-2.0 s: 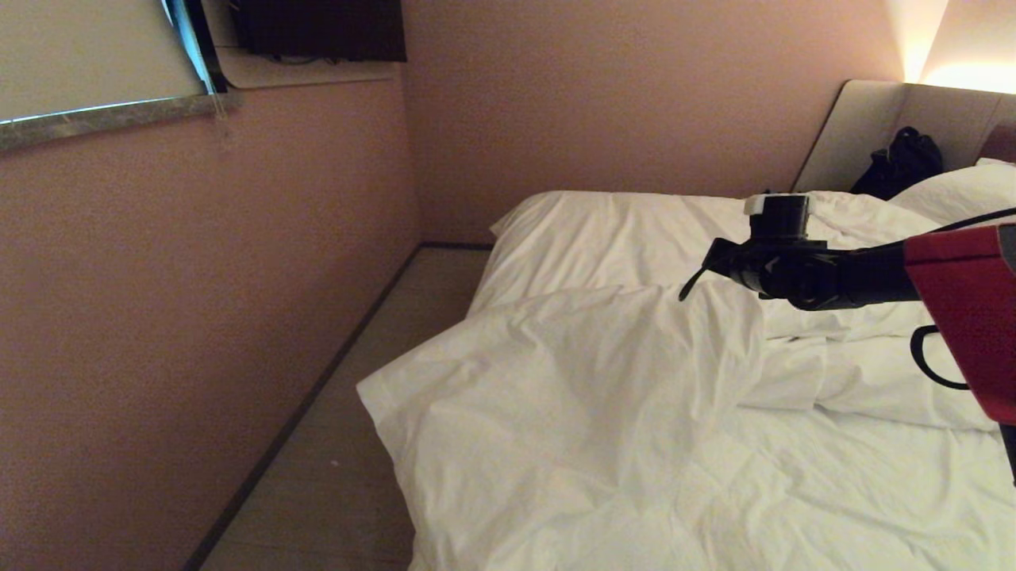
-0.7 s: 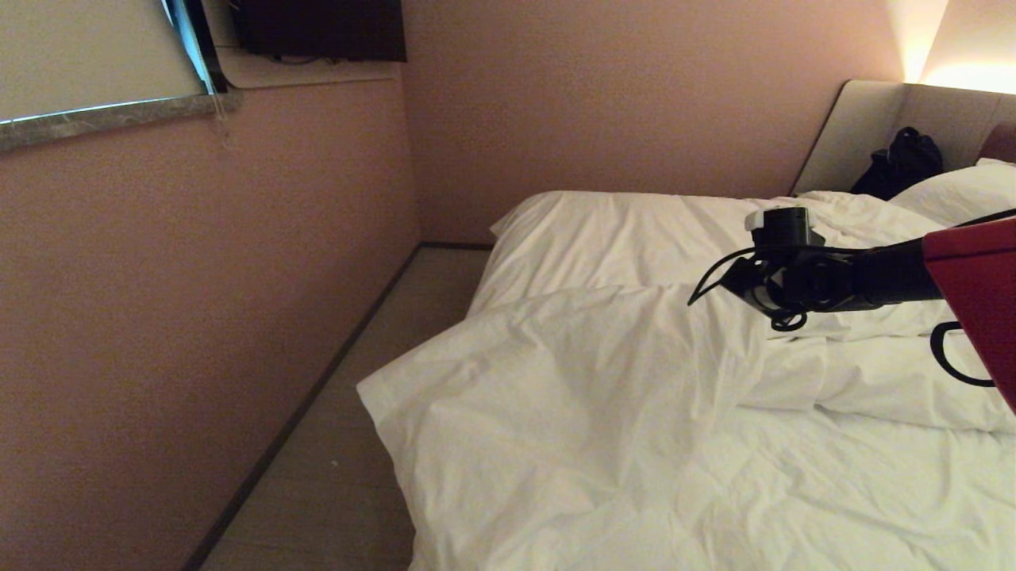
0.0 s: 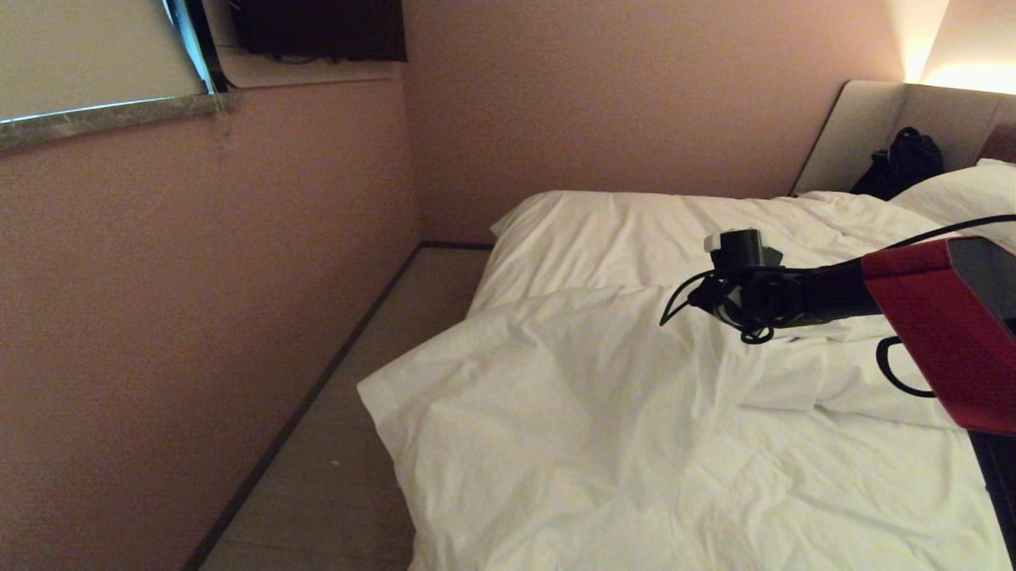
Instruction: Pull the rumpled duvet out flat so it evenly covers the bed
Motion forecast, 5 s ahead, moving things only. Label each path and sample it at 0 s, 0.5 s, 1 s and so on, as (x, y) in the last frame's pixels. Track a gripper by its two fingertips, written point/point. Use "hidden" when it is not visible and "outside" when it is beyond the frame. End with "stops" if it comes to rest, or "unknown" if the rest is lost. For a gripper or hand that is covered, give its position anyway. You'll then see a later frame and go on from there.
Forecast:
robot's right gripper: (720, 303)/(720, 303) (730, 307)/(730, 307) (728, 303)/(755, 317) (714, 303)/(759, 325) (703, 317)/(753, 342) (696, 329)/(748, 355) (696, 335)/(744, 359) (718, 346)/(719, 346) (716, 335)/(716, 335) (709, 331)/(709, 331) (698, 378)/(698, 378)

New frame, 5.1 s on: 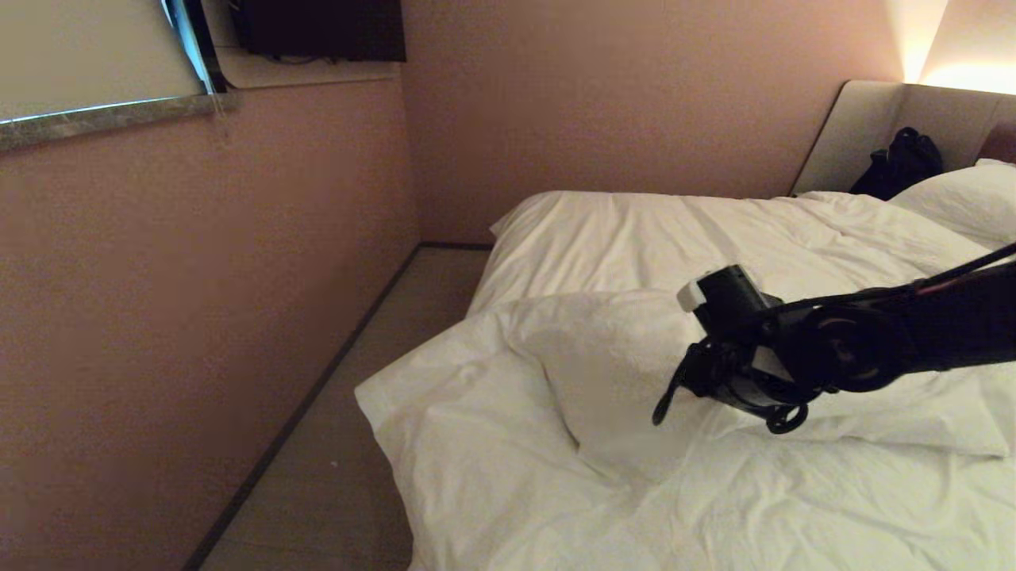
white duvet: (660, 366) (674, 375) (691, 384) stops
robot's right gripper: (703, 385)/(703, 386) (772, 424)/(772, 424) (849, 504)/(850, 504) (859, 540)/(860, 540) (835, 558)/(865, 568) (837, 531)/(912, 562) (1004, 441)/outside outside outside stops

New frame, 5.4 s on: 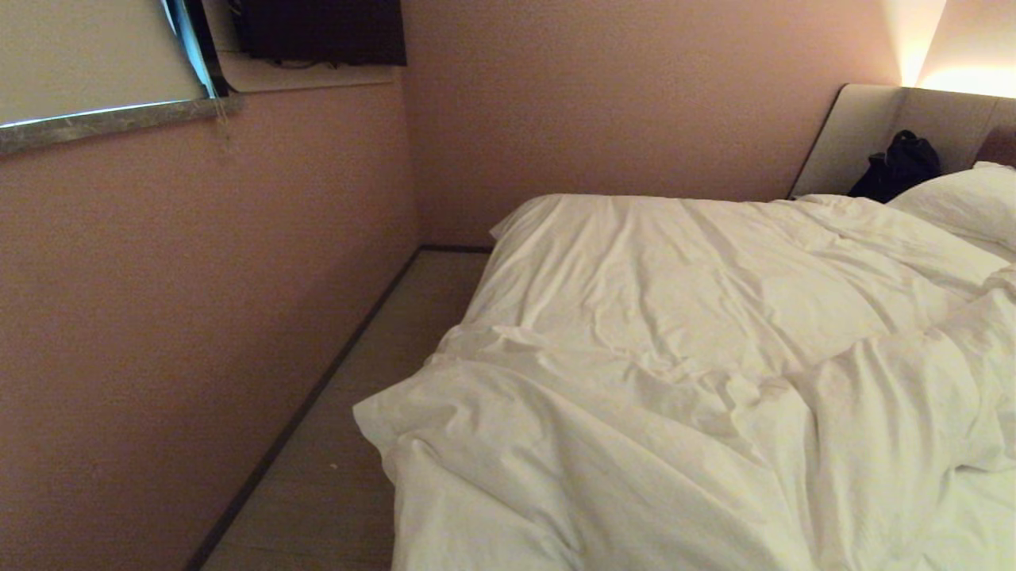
white duvet: (695, 385) (695, 385) (695, 385) (695, 385) (695, 385) (684, 363) (672, 344) (662, 344) (652, 344) (629, 344) (600, 343)

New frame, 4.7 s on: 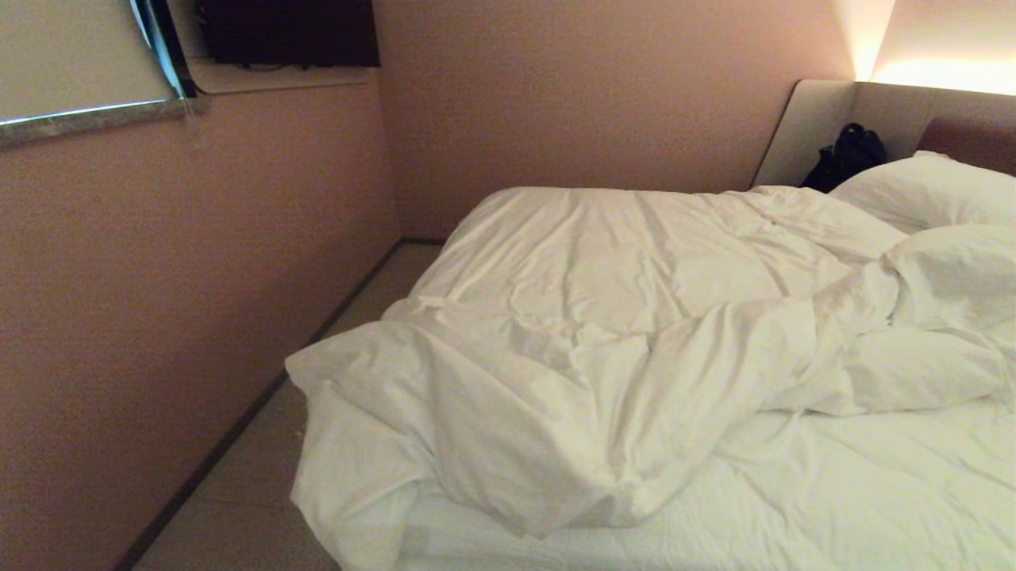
white duvet: (619, 344) (591, 343) (567, 340) (537, 335) (513, 330) (500, 325) (494, 325) (482, 325) (444, 324) (418, 324) (408, 324)

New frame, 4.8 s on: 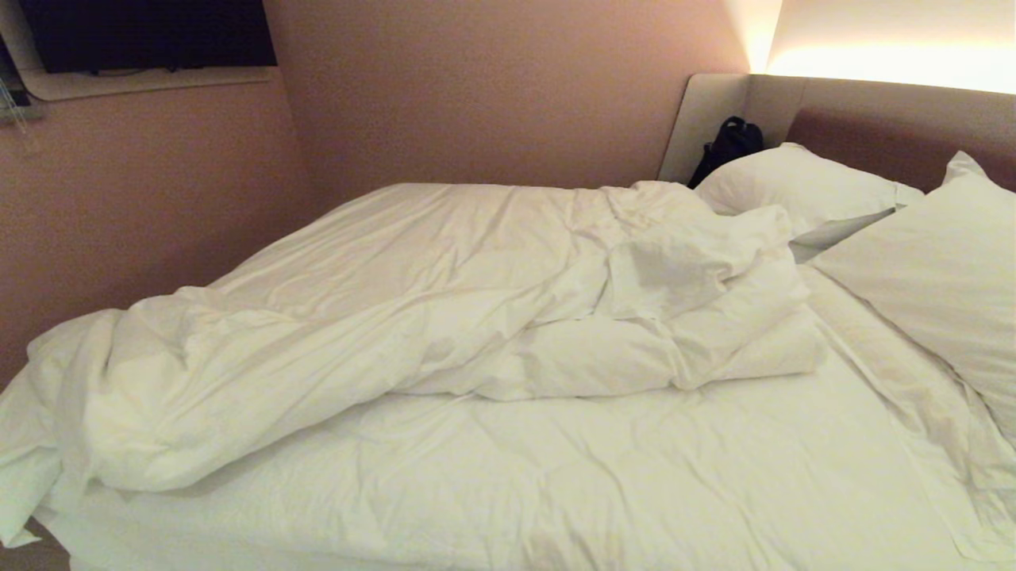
robot's right gripper: outside outside outside outside outside outside outside outside outside outside (890, 347)/(890, 347)

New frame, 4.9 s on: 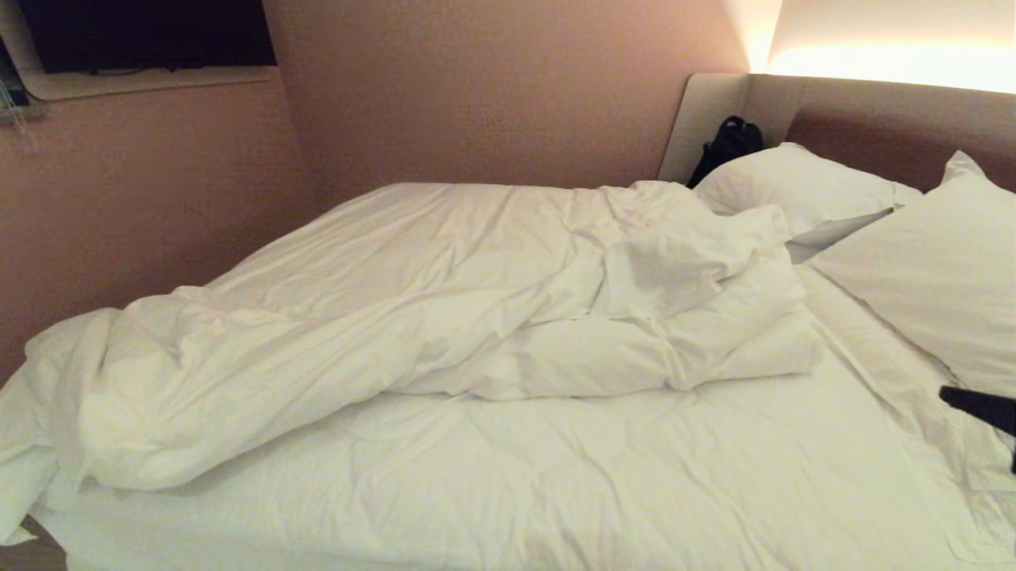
robot's right gripper: (933, 395)/(933, 395) (797, 276)/(797, 276) (723, 277)/(723, 278) (701, 273)/(701, 273) (690, 289)/(690, 289) (678, 291)/(697, 294) (668, 292)/(707, 299) (659, 298)/(705, 306) (666, 302)/(696, 307) (681, 304)/(681, 304) (686, 291)/(686, 291)

